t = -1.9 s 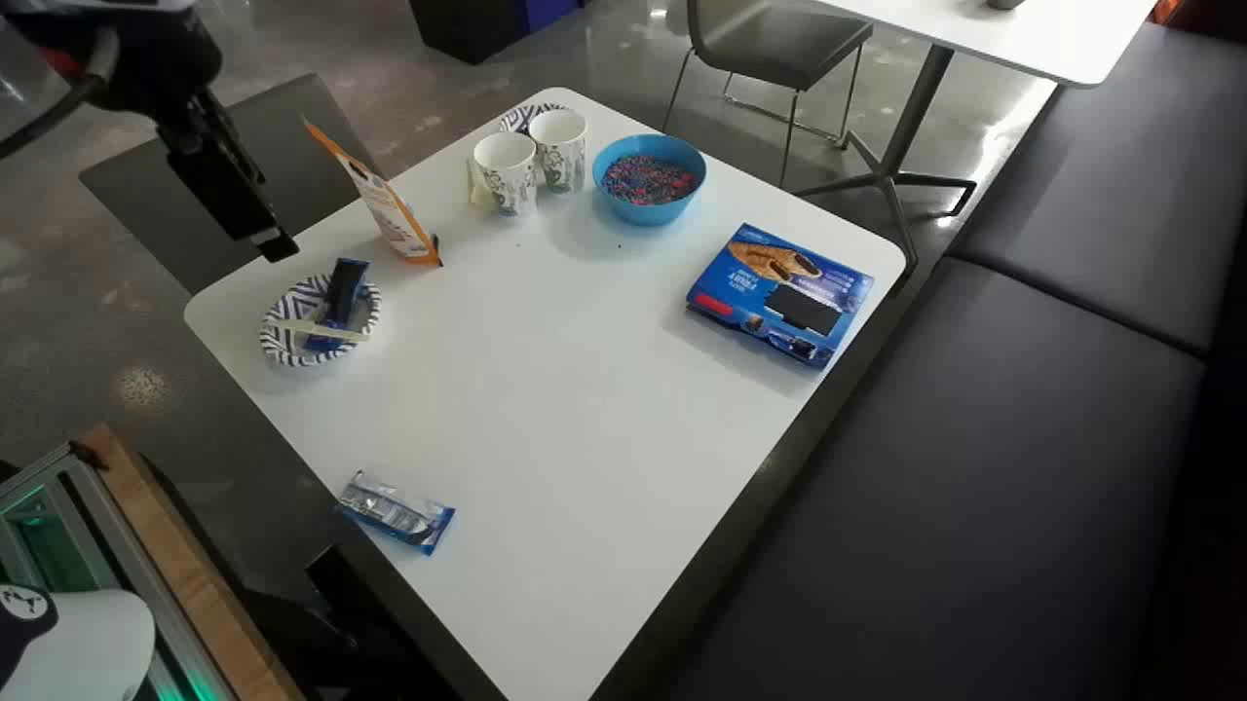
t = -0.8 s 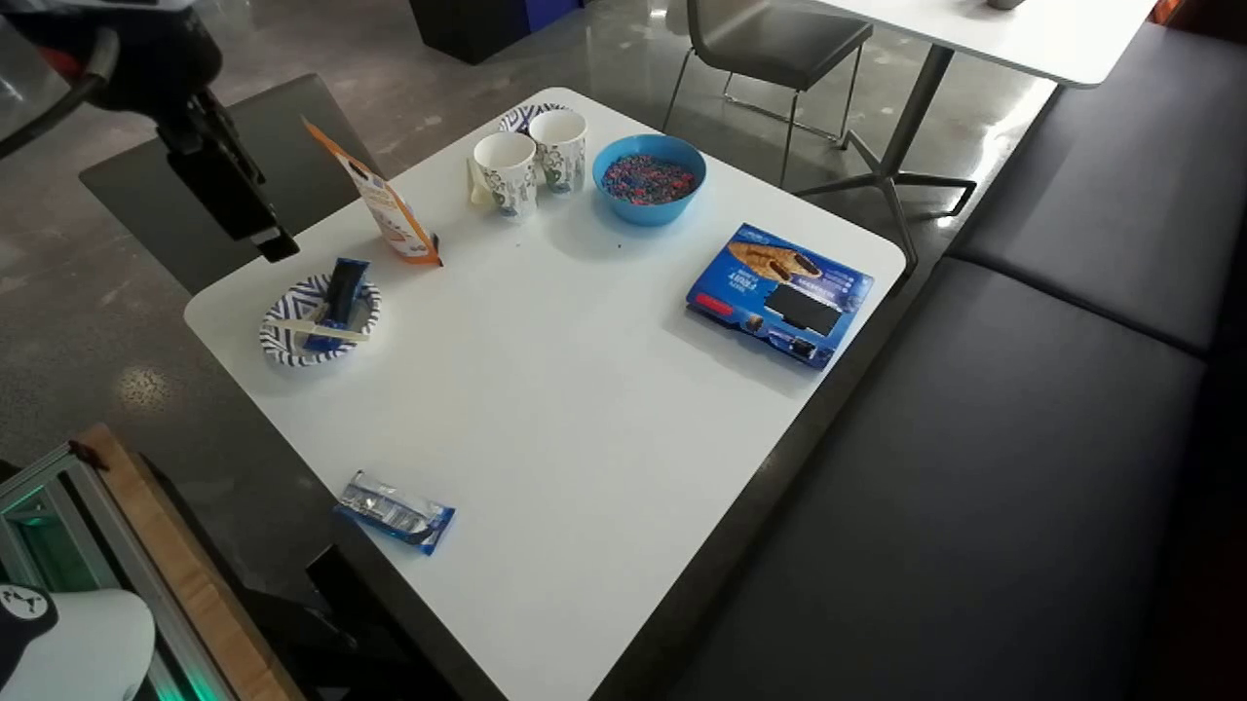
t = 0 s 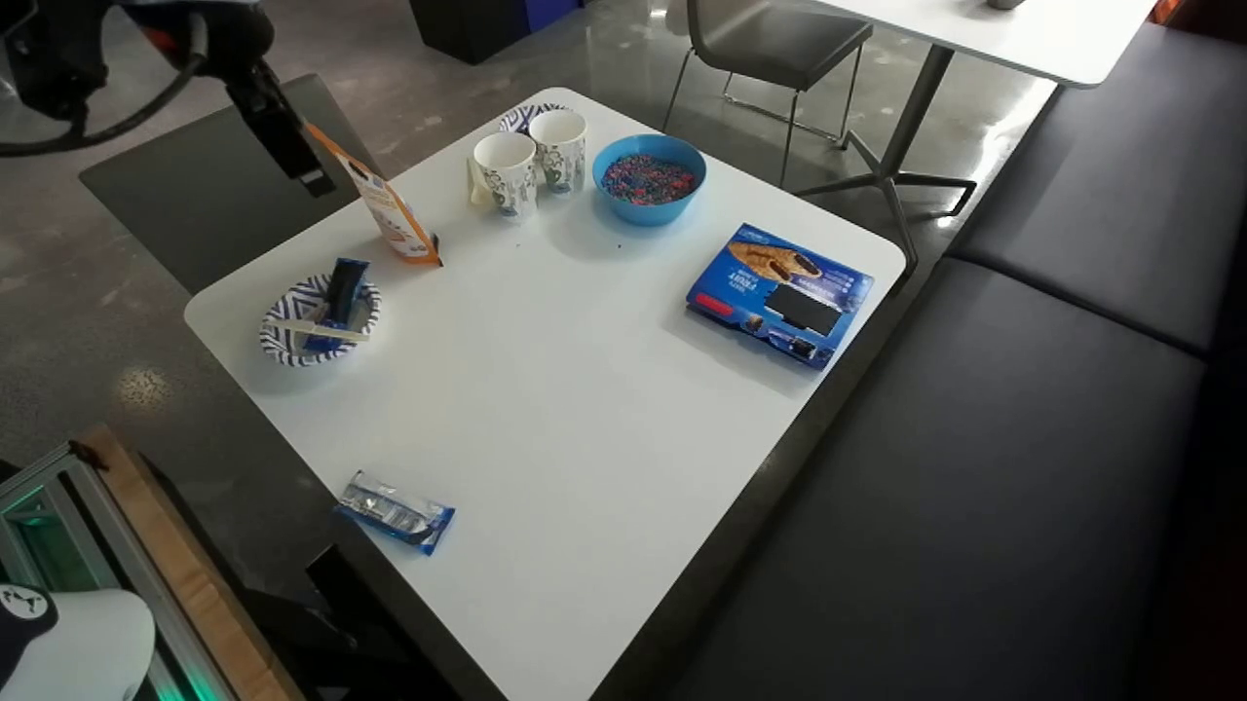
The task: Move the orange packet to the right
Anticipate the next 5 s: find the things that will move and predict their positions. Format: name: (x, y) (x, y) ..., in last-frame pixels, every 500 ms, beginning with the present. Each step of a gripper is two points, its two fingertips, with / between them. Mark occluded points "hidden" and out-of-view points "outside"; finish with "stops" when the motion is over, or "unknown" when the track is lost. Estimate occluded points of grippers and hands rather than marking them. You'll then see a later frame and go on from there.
orange and white snack packet: (386, 206) (386, 206) (386, 206) (386, 206) (386, 206) (386, 206) (386, 206) (391, 206) (386, 203) (403, 164) (436, 157)
gripper: (327, 190)/(296, 135) (338, 167)/(329, 106) (336, 181)/(339, 121) (338, 180)/(341, 120) (337, 181)/(343, 120) (340, 181)/(356, 119) (346, 188)/(369, 137) (358, 167)/(368, 149) (367, 152)/(367, 151) (367, 100)/(367, 99) (400, 75)/(400, 74)

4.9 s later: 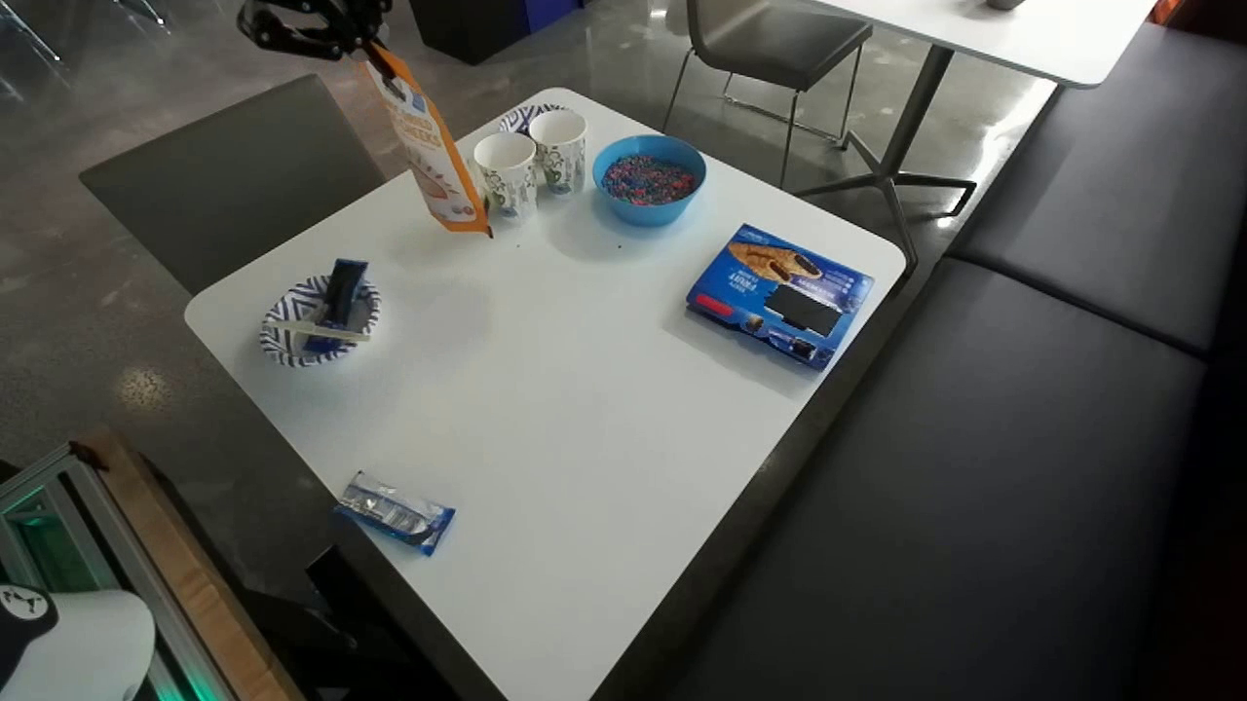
orange and white snack packet: (431, 146) (451, 186) (473, 220) (519, 223) (629, 240) (712, 291) (744, 343) (751, 378) (746, 381) stops
gripper: (391, 73)/(392, 72) (437, 124)/(438, 123) (446, 136)/(447, 135) (499, 132)/(500, 131) (626, 159)/(627, 159) (718, 225)/(719, 224) (765, 279)/(766, 279) (762, 320)/(763, 319) (747, 335)/(748, 335) (710, 307)/(754, 288) (575, 276)/(669, 218)

